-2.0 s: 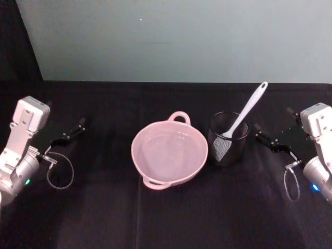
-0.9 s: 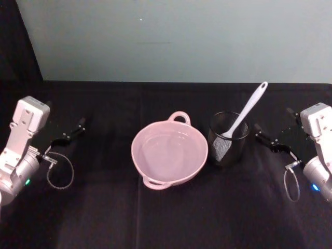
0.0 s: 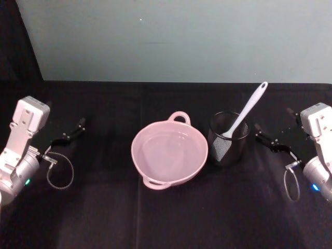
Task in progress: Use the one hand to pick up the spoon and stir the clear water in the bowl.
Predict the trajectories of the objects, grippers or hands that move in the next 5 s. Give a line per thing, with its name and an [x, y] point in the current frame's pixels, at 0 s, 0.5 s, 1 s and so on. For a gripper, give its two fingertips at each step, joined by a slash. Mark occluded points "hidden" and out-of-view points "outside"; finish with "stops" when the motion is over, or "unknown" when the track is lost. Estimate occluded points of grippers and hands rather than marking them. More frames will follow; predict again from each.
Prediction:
white silicone spatula: [238, 123] [238, 123] [238, 123] [238, 123] [238, 123] [238, 123] [238, 123] [238, 123] [239, 122] [240, 118] [242, 101]
robot's right gripper: [257, 127]/[287, 112] [257, 127]/[287, 112] [257, 127]/[287, 112] [269, 125]/[302, 110] [260, 113]/[290, 104] [250, 101]/[274, 100] [247, 89]/[268, 94] [249, 90]/[261, 93] [255, 91]/[258, 92] [254, 85]/[257, 86] [246, 68]/[250, 67]

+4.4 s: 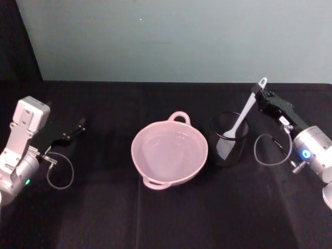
white silicone spatula: [239, 121] [242, 104] [244, 87] [245, 77] [245, 77] [244, 77] [218, 85] [186, 96] [159, 105] [157, 108] [155, 110]
robot's right gripper: [255, 88]/[258, 88] [247, 72]/[251, 72] [247, 48]/[252, 47] [250, 34]/[255, 32] [250, 35]/[255, 33] [250, 36]/[254, 34] [218, 37]/[222, 35] [173, 53]/[176, 51] [148, 76]/[151, 73] [140, 87]/[143, 84] [143, 85]/[146, 82]

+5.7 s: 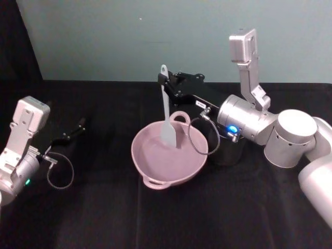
white silicone spatula: [167, 109] [179, 113] [180, 125] [171, 121] [163, 117] [157, 115] [164, 122] [171, 128] [150, 127] [154, 118] [172, 115]
robot's right gripper: [160, 79]/[164, 76] [173, 82]/[176, 80] [174, 94]/[177, 92] [148, 100]/[151, 97] [135, 91]/[138, 89] [153, 83]/[157, 81] [174, 88]/[177, 85] [164, 99]/[167, 97] [139, 98]/[143, 95] [146, 88]/[149, 85] [167, 85]/[170, 83]

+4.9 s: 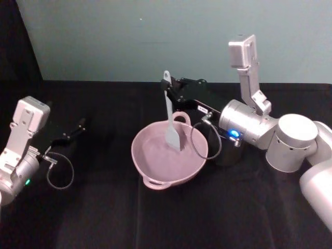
white silicone spatula: [170, 114] [179, 121] [171, 119] [162, 118] [154, 116] [172, 116] [178, 121] [158, 136] [164, 131] [170, 126] [173, 124]
robot's right gripper: [163, 84]/[166, 82] [172, 91]/[175, 89] [153, 102]/[157, 99] [134, 97]/[137, 94] [144, 88]/[148, 85] [165, 87]/[168, 85] [169, 92]/[172, 89] [144, 107]/[147, 104] [133, 95]/[136, 92] [145, 92]/[149, 89] [163, 93]/[167, 90]

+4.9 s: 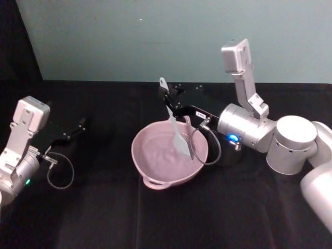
white silicone spatula: [174, 121] [165, 133] [149, 134] [150, 125] [165, 114] [158, 117] [150, 120] [143, 122] [163, 120] [173, 122] [159, 129]
robot's right gripper: [160, 91]/[164, 89] [159, 102]/[162, 99] [130, 108]/[133, 105] [133, 93]/[136, 90] [155, 84]/[159, 81] [165, 91]/[168, 88] [139, 100]/[143, 97] [130, 91]/[133, 89] [154, 83]/[157, 81] [166, 91]/[169, 89] [147, 102]/[150, 99]

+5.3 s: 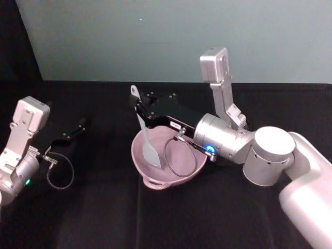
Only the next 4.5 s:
white silicone spatula: [145, 130] [151, 114] [169, 116] [167, 116] [187, 89] [224, 61] [241, 82] [234, 101] [230, 114] [230, 120]
robot's right gripper: [131, 99]/[135, 97] [139, 83]/[143, 80] [165, 82]/[169, 80] [153, 90]/[156, 87] [183, 34]/[187, 32] [239, 17]/[243, 17] [256, 45]/[260, 45] [243, 68]/[247, 68] [240, 79]/[243, 79] [240, 84]/[243, 84]

